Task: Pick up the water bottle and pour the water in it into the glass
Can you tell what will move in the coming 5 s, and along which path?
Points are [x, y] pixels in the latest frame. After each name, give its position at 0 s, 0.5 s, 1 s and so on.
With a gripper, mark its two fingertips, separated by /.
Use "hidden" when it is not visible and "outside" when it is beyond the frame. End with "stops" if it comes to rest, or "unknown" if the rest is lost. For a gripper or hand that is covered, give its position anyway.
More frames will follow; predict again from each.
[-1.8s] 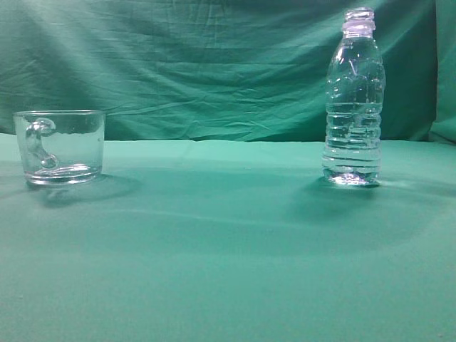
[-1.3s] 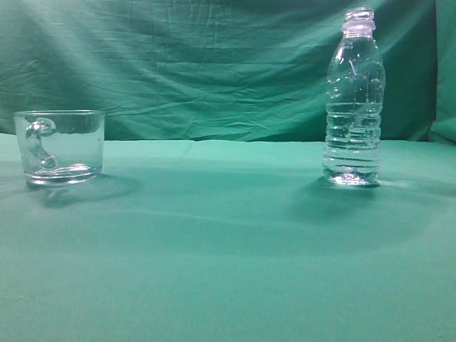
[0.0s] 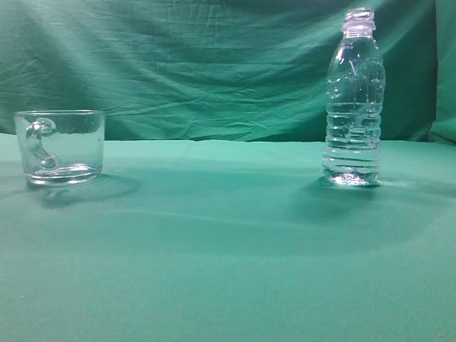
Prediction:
clear plastic water bottle: [354, 100] [354, 100] [354, 100] [354, 100] [354, 101] [353, 102] [329, 65] [260, 32] [186, 57] [159, 77] [154, 83]
robot's right gripper: outside outside [350, 154]/[389, 146] [315, 151]/[354, 146] [299, 139]/[329, 133] [306, 135]/[321, 131] [297, 115]/[310, 109] [268, 74]/[281, 62] [214, 84]/[221, 69] [196, 90]/[199, 74] [199, 70]/[198, 54]

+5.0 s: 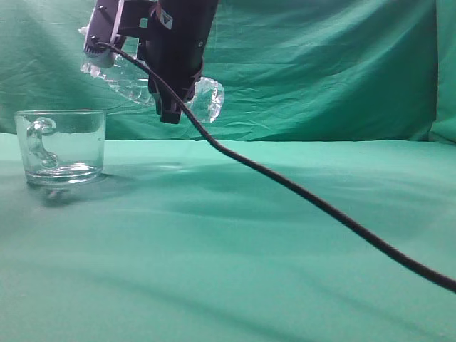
clear plastic water bottle: [154, 83] [155, 84] [162, 80] [157, 87] [156, 86] [156, 83] [160, 80] [161, 82] [160, 86] [230, 37] [299, 5]
robot's right gripper: [199, 72]/[199, 56] [201, 65]/[199, 49] [209, 69]/[208, 52] [209, 89]/[207, 72] [203, 79]/[199, 62] [205, 74]/[200, 58] [208, 71]/[203, 54] [213, 68]/[208, 52] [206, 86]/[208, 69] [215, 42]/[230, 30] [319, 25]/[336, 17]

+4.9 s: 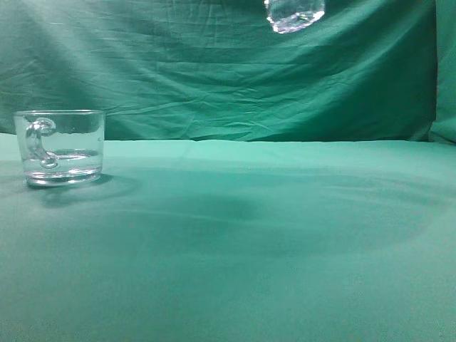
clear plastic water bottle: [284, 0] [348, 21] [389, 47] [362, 85] [353, 100] stops
robot's right gripper: [296, 15]/[314, 7] [376, 71]/[392, 65] [340, 118]/[352, 112] [315, 139]/[326, 131] [305, 147]/[325, 133] [316, 93]/[352, 78] outside outside stops

